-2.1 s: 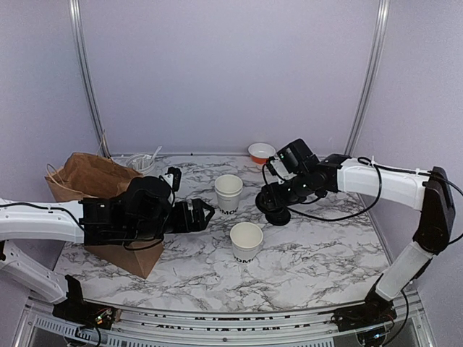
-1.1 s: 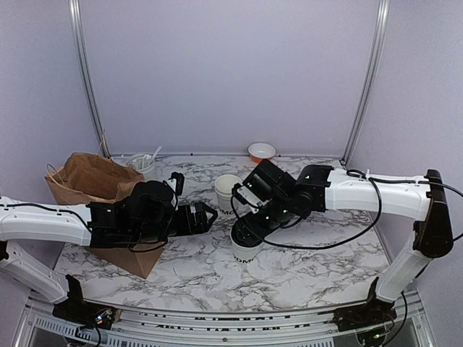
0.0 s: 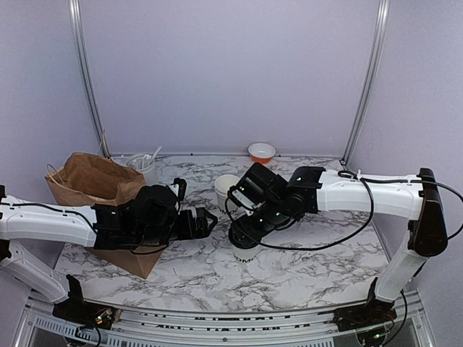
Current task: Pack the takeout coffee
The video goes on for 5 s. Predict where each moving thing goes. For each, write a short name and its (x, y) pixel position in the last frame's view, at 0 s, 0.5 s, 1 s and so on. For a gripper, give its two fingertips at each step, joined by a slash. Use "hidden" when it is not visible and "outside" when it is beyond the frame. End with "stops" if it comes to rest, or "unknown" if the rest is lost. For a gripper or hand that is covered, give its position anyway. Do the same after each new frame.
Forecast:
black plastic lid: (244, 236) (246, 234) (248, 234) (249, 233) (249, 233) (250, 235) (251, 236) (251, 236) (252, 236) (253, 237) (256, 238)
white paper cup: (245, 244) (247, 242) (248, 242) (249, 241) (249, 241) (250, 243) (250, 244) (251, 244) (251, 244) (253, 245) (256, 246)
robot's left gripper: (189, 224)/(216, 220) (189, 224)/(216, 220) (189, 224)/(216, 220) (189, 224)/(216, 220) (189, 224)/(216, 220) (189, 224)/(216, 220) (190, 225)/(217, 221) (205, 233)/(231, 232) (215, 234)/(239, 234) stops
robot's right gripper: (235, 239)/(255, 227) (237, 238)/(257, 225) (239, 237)/(259, 225) (240, 236)/(260, 224) (240, 236)/(261, 224) (241, 236)/(262, 224) (242, 238)/(263, 227) (243, 238)/(264, 228) (242, 239)/(263, 229) (242, 239)/(265, 229) (242, 237)/(267, 225)

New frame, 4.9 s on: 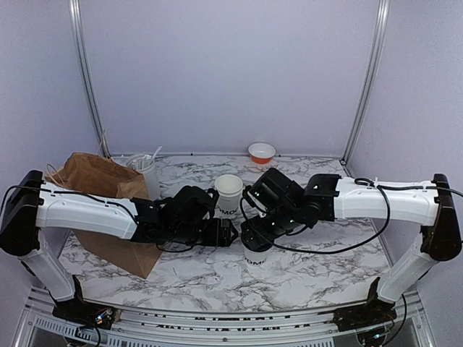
robot's left gripper: (213, 235)/(237, 235) (216, 229)/(240, 230) (231, 216)/(255, 217) (234, 226)/(256, 228) (234, 227)/(255, 230) stops
robot's right gripper: (243, 239)/(267, 227) (244, 232)/(270, 221) (270, 239)/(288, 238) (273, 242)/(285, 246) (272, 241)/(282, 246) (271, 243)/(281, 248) (269, 242)/(279, 248) (269, 243)/(279, 249) (273, 235)/(285, 241) (272, 228)/(284, 234) (270, 228)/(281, 234)

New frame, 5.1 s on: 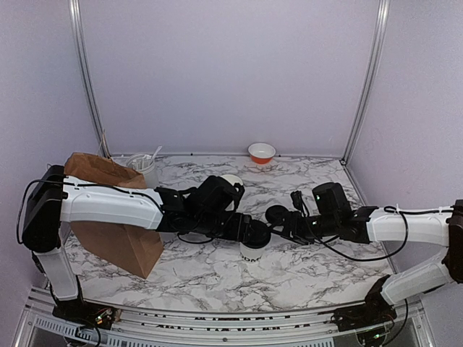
robot's left gripper: (235, 230)/(255, 232) (235, 226)/(254, 229) (222, 220)/(240, 219) (222, 225)/(240, 225) (224, 226)/(241, 226) (225, 229)/(242, 228) stops
robot's right gripper: (270, 229)/(281, 234) (272, 216)/(284, 221) (259, 214)/(277, 212) (254, 223)/(276, 215) (256, 224)/(272, 219) (257, 225)/(267, 223) (258, 226)/(266, 225) (258, 227)/(266, 226) stops

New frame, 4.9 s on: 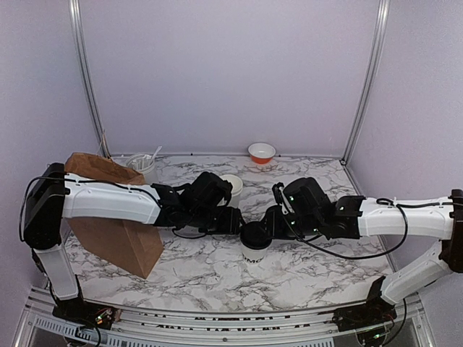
black plastic lid: (256, 236) (255, 239) (255, 239) (255, 239) (255, 239) (255, 239) (253, 239) (240, 238) (226, 236) (228, 241) (228, 242)
white paper cup: (255, 244) (254, 247) (254, 247) (254, 247) (254, 247) (254, 247) (252, 246) (240, 246) (227, 246) (228, 249) (228, 250)
robot's left gripper: (227, 227)/(244, 227) (229, 223)/(247, 224) (221, 221)/(240, 222) (220, 233)/(238, 234) (221, 234)/(238, 236) (218, 230)/(235, 231) (212, 227)/(230, 229) (210, 226)/(227, 227) (201, 223)/(219, 223) (192, 233)/(208, 233) (194, 236)/(210, 236)
robot's right gripper: (257, 228)/(267, 229) (256, 225)/(267, 227) (254, 226)/(268, 219) (261, 235)/(273, 225) (268, 256)/(276, 249) (264, 271)/(270, 265) (269, 271)/(274, 268) (255, 270)/(259, 268) (234, 275)/(237, 272) (230, 273)/(235, 269) (246, 234)/(253, 232)

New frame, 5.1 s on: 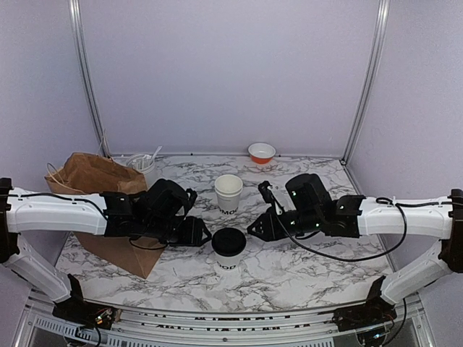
robot's left gripper: (195, 238)/(210, 237) (198, 242)/(213, 242) (199, 242)/(214, 242) (200, 242)/(215, 242) (201, 241)/(216, 241) (205, 236)/(220, 236) (204, 235)/(219, 235) (208, 234)/(223, 235) (210, 238)/(225, 240) stops
robot's right gripper: (248, 231)/(255, 230) (244, 235)/(251, 235) (245, 236)/(250, 236) (245, 239)/(250, 239) (246, 241)/(251, 241) (246, 234)/(251, 234) (246, 237)/(251, 237) (247, 248)/(252, 248) (244, 248)/(250, 248) (242, 247)/(247, 248) (252, 274)/(258, 274)

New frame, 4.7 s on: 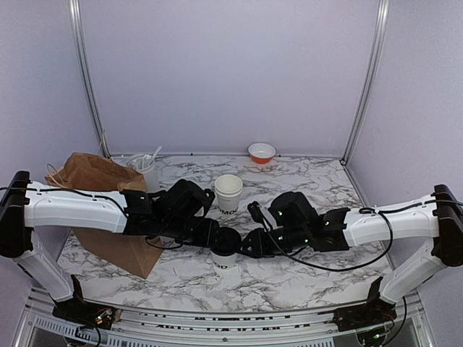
robot's left gripper: (209, 238)/(223, 240) (210, 239)/(224, 240) (210, 229)/(224, 231) (195, 231)/(208, 231) (198, 236)/(211, 236) (201, 237)/(213, 237) (202, 238)/(214, 238) (202, 238)/(214, 238) (202, 231)/(214, 231) (205, 232)/(216, 232) (208, 237)/(218, 238)
robot's right gripper: (237, 250)/(243, 251) (252, 269)/(258, 269) (248, 248)/(255, 247) (240, 229)/(247, 228) (239, 229)/(247, 227) (242, 232)/(249, 231) (241, 235)/(247, 234) (243, 236)/(249, 236) (246, 222)/(253, 222) (227, 220)/(227, 220) (223, 230)/(223, 230)

